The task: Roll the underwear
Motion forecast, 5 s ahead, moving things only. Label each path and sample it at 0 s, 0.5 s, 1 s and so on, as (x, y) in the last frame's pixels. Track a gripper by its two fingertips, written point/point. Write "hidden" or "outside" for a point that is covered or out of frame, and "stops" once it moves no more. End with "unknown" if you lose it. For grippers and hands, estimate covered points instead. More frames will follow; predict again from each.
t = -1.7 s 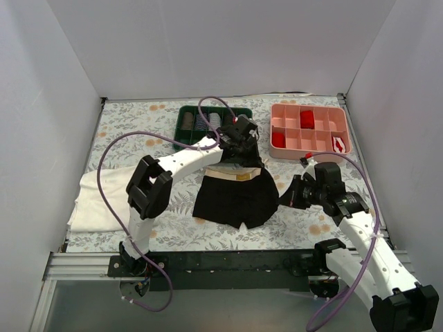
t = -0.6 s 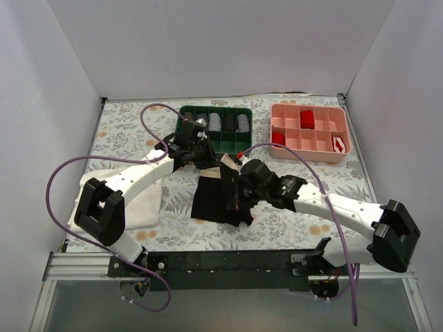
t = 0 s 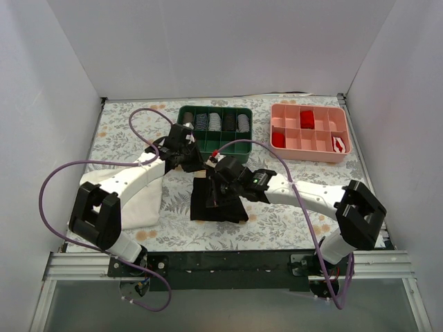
black underwear with beige waistband: (217, 195) (215, 195) (213, 195) (212, 195) (210, 195) (210, 195) (210, 194) (214, 199) (223, 210) stops
robot's left gripper: (206, 167)/(207, 167) (197, 171)/(198, 171) (193, 174)/(195, 173) (190, 178)/(196, 175) (180, 181)/(198, 173) (177, 175)/(196, 166) (188, 183)/(197, 178) (189, 183)/(198, 178) (192, 185)/(201, 180) (201, 186)/(209, 182) (207, 183)/(209, 181)
robot's right gripper: (207, 205)/(207, 205) (199, 206)/(199, 206) (194, 206)/(194, 206) (191, 209)/(191, 209) (186, 209)/(189, 208) (202, 191)/(208, 190) (224, 200)/(224, 200) (232, 218)/(232, 218) (241, 233)/(241, 233) stops

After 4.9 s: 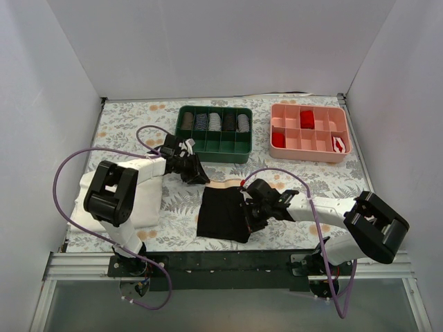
robot's left gripper: (207, 182)/(210, 181) (214, 180)/(215, 179) (210, 180)/(212, 179) (202, 176)/(213, 172) (205, 174)/(215, 170) (208, 194)/(216, 190) (204, 204)/(211, 201) (202, 206)/(210, 202) (210, 179)/(220, 175) (210, 185)/(220, 182) (210, 185)/(219, 182)
robot's right gripper: (241, 233)/(241, 233) (241, 234)/(241, 234) (240, 234)/(240, 234) (241, 232)/(241, 232) (239, 212)/(241, 212) (237, 192)/(237, 192) (234, 187)/(234, 187) (235, 185)/(235, 185) (231, 193)/(231, 193) (235, 213)/(235, 213) (241, 216)/(241, 216)

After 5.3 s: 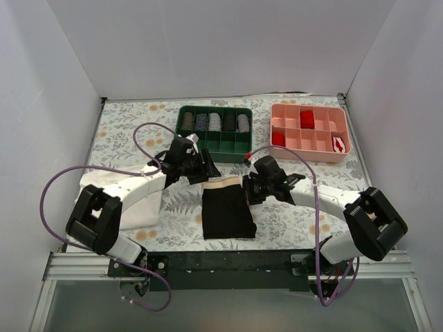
robot's left gripper: (209, 179)/(220, 174) (201, 195)/(212, 190) (192, 200)/(212, 192) (190, 192)/(209, 184) (197, 190)/(211, 183) (200, 187)/(208, 183) (203, 187)/(207, 184) (202, 189)/(204, 188) stops
robot's right gripper: (238, 204)/(238, 204) (228, 192)/(228, 192) (227, 188)/(227, 188) (228, 180)/(240, 178) (241, 198)/(253, 196) (239, 204)/(250, 202) (235, 209)/(245, 207) (222, 219)/(234, 213) (205, 239)/(214, 228) (202, 236)/(210, 225) (201, 238)/(207, 230)

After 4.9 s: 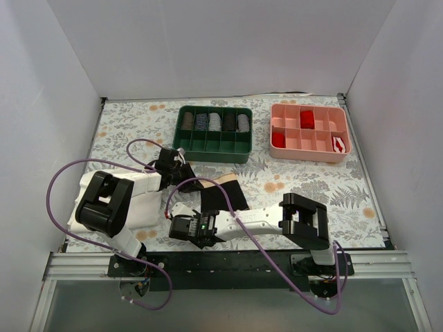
black underwear with beige waistband: (227, 205) (227, 205) (226, 205) (222, 204) (219, 206) (222, 206) (229, 205) (217, 206) (209, 212) (214, 210) (218, 210)
robot's left gripper: (201, 188)/(203, 187) (201, 188)/(203, 187) (201, 188)/(203, 187) (193, 186)/(195, 185) (188, 187)/(190, 186) (197, 181)/(199, 180) (210, 178)/(212, 177) (191, 183)/(193, 182) (180, 188)/(182, 187) (191, 183)/(193, 182) (214, 181)/(217, 180)
robot's right gripper: (201, 238)/(207, 229) (203, 235)/(207, 229) (205, 231)/(205, 231) (208, 229)/(208, 229) (214, 230)/(214, 230) (221, 225)/(221, 225) (228, 224)/(228, 224) (206, 226)/(206, 226) (197, 235)/(197, 235) (213, 228)/(213, 228) (225, 229)/(225, 229)

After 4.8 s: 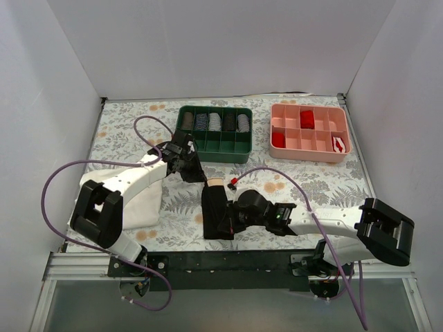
black underwear with beige waistband: (217, 210) (219, 210) (221, 210) (223, 210) (225, 211) stops
robot's left gripper: (204, 180)/(206, 179) (223, 184)/(226, 183) (227, 186)/(233, 185) (229, 179)/(241, 178) (214, 163)/(231, 160) (212, 182)/(221, 179) (222, 187)/(226, 186) (223, 189)/(227, 188) (224, 188)/(228, 187) (222, 172)/(230, 171) (211, 197)/(218, 195)
robot's right gripper: (218, 228)/(218, 228) (230, 231)/(230, 231) (233, 231)/(233, 231) (230, 227)/(237, 228) (233, 212)/(234, 212) (231, 208)/(231, 208) (225, 215)/(225, 215) (233, 223)/(233, 223) (234, 224)/(234, 224) (237, 202)/(237, 202) (233, 216)/(233, 216)

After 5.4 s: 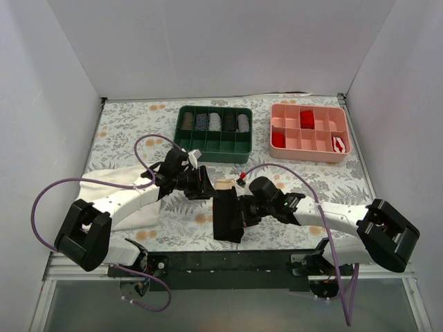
black underwear with beige waistband: (227, 211) (228, 211) (229, 211) (229, 211) (229, 211) (223, 215) (217, 219) (217, 219) (217, 219) (219, 217) (221, 213)
robot's left gripper: (210, 197)/(217, 195) (208, 201)/(215, 199) (199, 200)/(213, 197) (190, 198)/(211, 192) (186, 199)/(207, 193) (179, 200)/(202, 193) (179, 190)/(202, 183) (207, 178)/(227, 175) (210, 184)/(230, 183) (207, 192)/(226, 191) (204, 194)/(224, 192)
robot's right gripper: (231, 226)/(231, 226) (237, 237)/(237, 237) (235, 211)/(241, 210) (250, 186)/(265, 185) (242, 188)/(263, 185) (219, 190)/(239, 183) (221, 188)/(242, 181) (209, 250)/(225, 237) (202, 261)/(217, 247) (210, 250)/(227, 238) (223, 235)/(241, 227)

